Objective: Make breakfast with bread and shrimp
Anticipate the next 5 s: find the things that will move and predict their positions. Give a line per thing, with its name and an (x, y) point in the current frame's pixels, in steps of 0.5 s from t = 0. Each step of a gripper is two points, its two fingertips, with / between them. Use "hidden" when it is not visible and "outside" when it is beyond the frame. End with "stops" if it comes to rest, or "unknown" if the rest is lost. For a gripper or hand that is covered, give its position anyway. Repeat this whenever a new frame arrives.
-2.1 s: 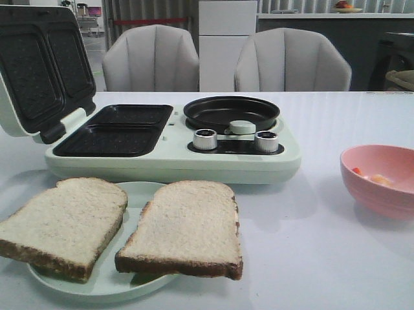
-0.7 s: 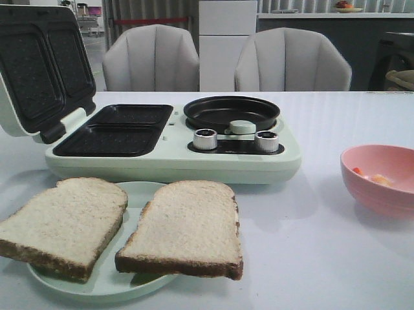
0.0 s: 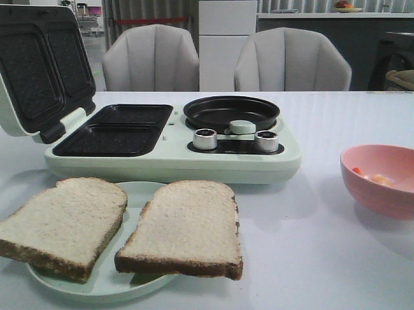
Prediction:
bread slice: (63, 227) (63, 227) (63, 227) (63, 227) (63, 227) (64, 227) (69, 209) (87, 55) (121, 49) (142, 78) (136, 91)
robot's left gripper: outside outside outside outside (20, 214)/(3, 262) (17, 230)/(11, 247) (22, 195)/(18, 212) (25, 22)/(29, 42) (89, 20)/(91, 32) (129, 67)/(130, 76) (120, 79)/(121, 87)

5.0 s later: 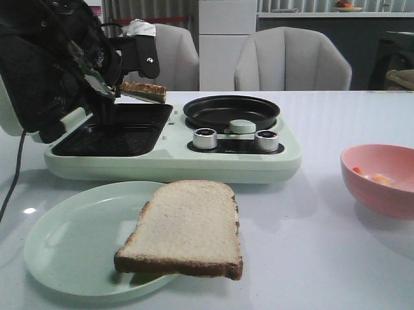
bread slice: (136, 91) (130, 90) (135, 101) (133, 108) stops
bread slice: (185, 231) (185, 231) (185, 231) (185, 231) (185, 231) (185, 231) (185, 231) (184, 231) (182, 231) (179, 231) (167, 213)
robot's left gripper: (120, 79)/(121, 87) (114, 77)/(115, 85) (117, 86)/(120, 103) (125, 74)/(129, 101) (94, 8)/(118, 39) outside outside outside stops
robot's right gripper: outside outside outside outside outside outside outside outside (267, 196)/(312, 224) (203, 204)/(239, 229) (197, 212)/(213, 225)

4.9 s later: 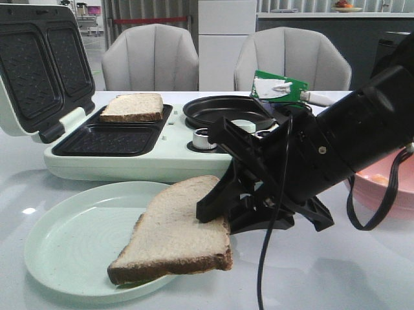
bread slice: (177, 231) (137, 156) (96, 82) (105, 130) (105, 130) (105, 130) (105, 130) (105, 130) (105, 130) (105, 130) (105, 134)
mint sandwich maker lid: (40, 71) (40, 71) (40, 71) (40, 71) (40, 71) (40, 71) (40, 71) (40, 71) (40, 71) (43, 70) (91, 102)
robot's left gripper: outside outside outside outside outside outside outside outside outside outside (40, 41)/(47, 39)
robot's right gripper: (196, 212)/(214, 225) (185, 109)/(201, 124) (110, 67)/(123, 78) (120, 88)/(146, 106) outside/(293, 3) outside outside stops

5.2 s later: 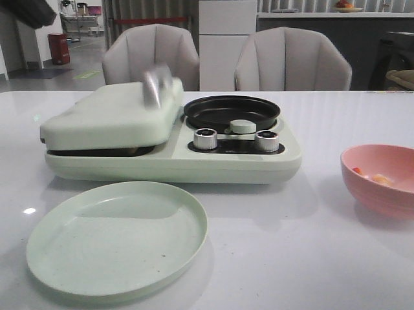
pink bowl: (386, 180) (386, 180) (386, 180) (386, 180) (386, 180) (386, 180) (386, 180) (386, 180) (383, 178) (361, 131) (319, 30)
shrimp: (360, 174) (360, 174) (360, 174) (360, 174) (360, 174) (360, 174) (360, 174) (360, 174) (357, 174) (331, 136) (281, 50)
shrimp: (381, 181) (381, 181) (381, 181) (381, 181) (381, 181) (381, 181) (381, 181) (381, 181) (378, 180) (352, 139) (300, 50)
robot's left gripper: (51, 18)/(57, 16) outside outside outside stops
robot's right gripper: outside outside outside outside outside outside outside outside outside outside (342, 10)/(355, 5)

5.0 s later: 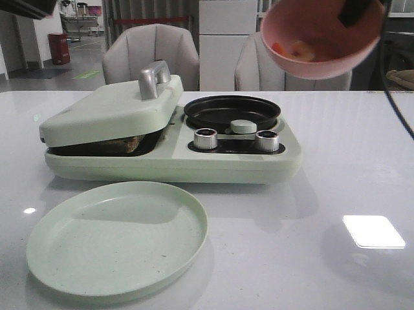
pink bowl: (322, 33) (273, 24) (251, 24) (246, 9) (261, 12) (332, 71) (380, 128) (394, 180) (391, 185) stops
shrimp: (283, 52) (257, 51) (247, 54) (230, 76) (213, 117) stops
shrimp: (303, 52) (270, 52) hidden hidden (256, 116) stops
robot's right gripper: (346, 17)/(359, 12) outside (259, 1)/outside outside outside (342, 44)/(353, 34) outside outside outside outside outside

